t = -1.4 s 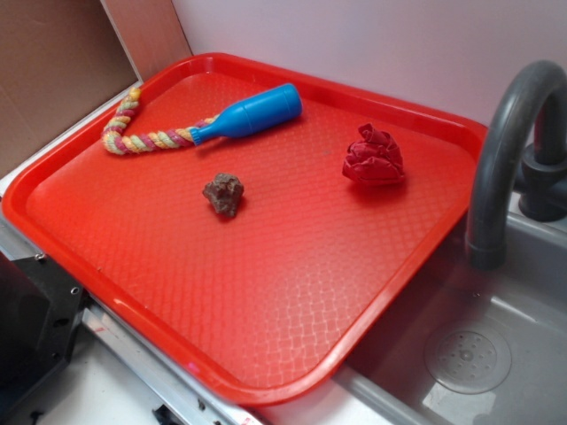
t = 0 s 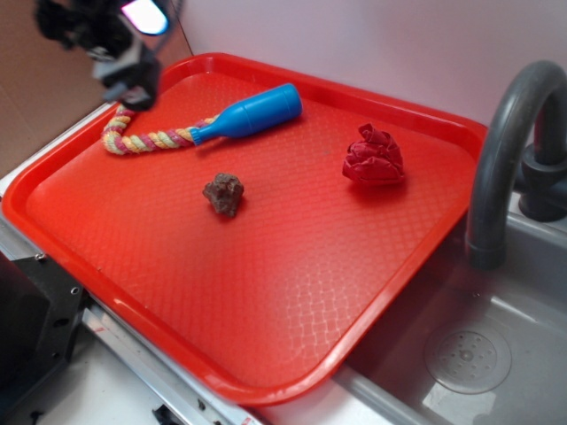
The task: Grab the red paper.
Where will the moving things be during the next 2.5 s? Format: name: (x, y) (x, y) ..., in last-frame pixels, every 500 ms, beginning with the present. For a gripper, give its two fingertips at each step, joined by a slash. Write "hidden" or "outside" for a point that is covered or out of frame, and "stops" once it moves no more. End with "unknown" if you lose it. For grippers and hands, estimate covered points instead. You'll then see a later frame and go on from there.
crumpled red paper: (374, 158) (374, 158) (376, 158) (381, 158) (388, 158) (372, 159)
robot's right gripper: (189, 34)/(179, 91) (316, 78)/(294, 135) (379, 115)/(353, 168) (405, 159)/(374, 207) (413, 174)/(390, 209) (373, 165)/(364, 196)

